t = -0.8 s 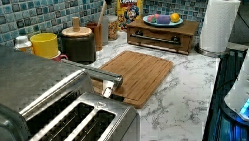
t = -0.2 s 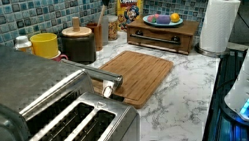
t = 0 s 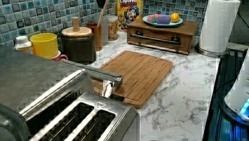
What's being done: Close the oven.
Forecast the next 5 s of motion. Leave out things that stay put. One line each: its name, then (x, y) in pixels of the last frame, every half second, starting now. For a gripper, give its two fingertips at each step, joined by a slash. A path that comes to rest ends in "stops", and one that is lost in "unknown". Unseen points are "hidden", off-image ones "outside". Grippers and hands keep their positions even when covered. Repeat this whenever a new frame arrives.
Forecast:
toaster oven door: (86, 83) (86, 83) (86, 83) (86, 83) (86, 83) (86, 83) (86, 83) (86, 83) (86, 83) (84, 80) (81, 77)
black robot gripper: (100, 7)/(102, 8) (99, 23)/(101, 24) (95, 36)/(96, 37) (95, 49)/(97, 50) (93, 65)/(95, 67) (92, 69)/(95, 70) (91, 73)/(94, 74) (89, 72)/(92, 73) (92, 72)/(95, 74) (92, 68)/(95, 69) (87, 63)/(90, 64)

